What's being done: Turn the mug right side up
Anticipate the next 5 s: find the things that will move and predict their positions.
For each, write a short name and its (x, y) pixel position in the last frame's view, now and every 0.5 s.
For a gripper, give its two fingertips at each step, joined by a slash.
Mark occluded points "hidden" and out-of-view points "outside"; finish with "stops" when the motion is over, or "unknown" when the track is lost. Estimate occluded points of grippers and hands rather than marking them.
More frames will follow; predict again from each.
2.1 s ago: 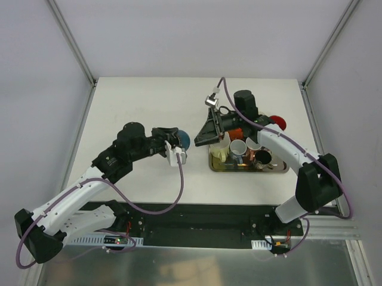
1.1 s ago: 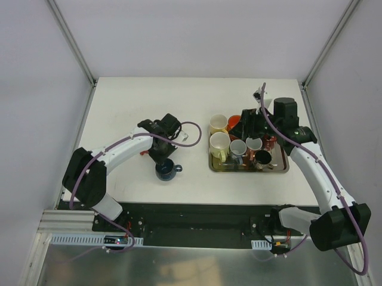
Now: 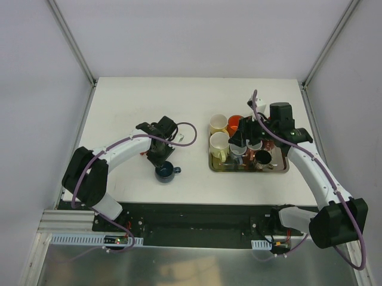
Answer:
dark blue mug: (165, 172) (165, 172) (165, 172) (168, 170) (172, 167) (191, 158) (260, 129) (289, 144) (283, 150) (279, 152) (277, 152)
robot's left gripper: (157, 166)/(159, 167) (147, 157)/(162, 166) (120, 146)/(139, 140) (118, 151)/(135, 141) (116, 152)/(132, 141) (114, 152)/(131, 141) (120, 149)/(135, 138) stops
robot's right gripper: (229, 140)/(240, 136) (224, 148)/(234, 141) (193, 169)/(194, 155) (177, 177)/(175, 164) (173, 171)/(173, 168) (196, 154)/(196, 151) (269, 140)/(271, 138) (297, 154)/(299, 153) (291, 162)/(293, 160) (284, 160)/(286, 159) (283, 162)/(286, 160)

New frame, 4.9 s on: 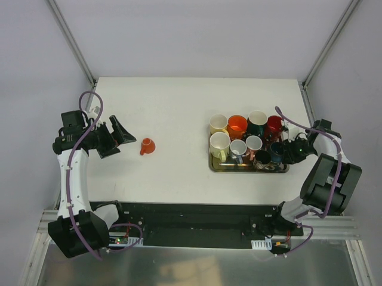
small orange mug: (147, 146) (147, 146) (147, 146) (147, 146) (147, 142) (167, 131) (169, 140) (170, 148) (175, 157) (196, 174) (200, 179)
robot's left gripper: (120, 149)/(134, 138) (123, 152)/(141, 145) (129, 151)/(145, 150) (139, 148)/(147, 152) (142, 149)/(143, 150) (163, 142)/(164, 142) (170, 151)/(170, 150) (169, 158)/(170, 157) (157, 159)/(163, 151) (126, 155)/(144, 151) (115, 154)/(136, 150)
robot's right gripper: (283, 161)/(285, 160) (288, 160)/(296, 157) (279, 145)/(290, 139) (268, 140)/(280, 134) (263, 138)/(274, 132) (240, 143)/(249, 132) (197, 145)/(201, 127) (171, 145)/(172, 137) (178, 152)/(179, 150) (198, 170)/(199, 168) (203, 176)/(204, 175)

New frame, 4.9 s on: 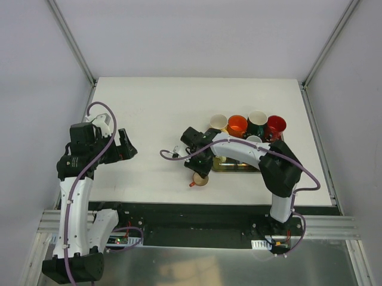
small orange mug: (200, 179) (199, 178) (199, 177) (199, 177) (199, 177) (199, 176) (205, 171) (213, 165) (220, 166) (224, 165) (223, 163)
robot's left gripper: (115, 154)/(136, 150) (118, 154)/(138, 151) (138, 154)/(153, 156) (169, 164)/(174, 179) (184, 169)/(189, 181) (187, 174)/(191, 181) (191, 179)/(192, 181) (203, 171)/(204, 173) (214, 171)/(214, 174) (215, 165)/(216, 167) (214, 166)/(215, 169)
robot's right gripper: (203, 176)/(204, 174) (203, 177)/(204, 173) (204, 170)/(208, 161) (252, 147)/(268, 136) (271, 156)/(292, 149) (272, 156)/(293, 150) (271, 158)/(292, 152) (271, 158)/(292, 152) (272, 159)/(293, 154) (273, 161)/(294, 156) (274, 161)/(294, 156)

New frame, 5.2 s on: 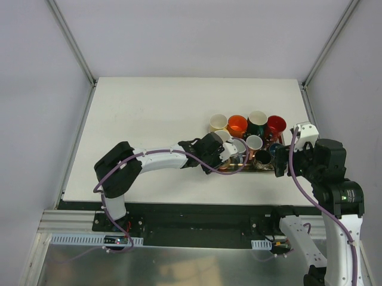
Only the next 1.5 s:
robot's left gripper: (214, 165)/(216, 170) (204, 158)/(211, 176) (161, 115)/(180, 129) (114, 99)/(139, 102)
robot's right gripper: (273, 161)/(294, 156) (273, 159)/(294, 154) (276, 116)/(301, 121) (284, 108)/(309, 117)

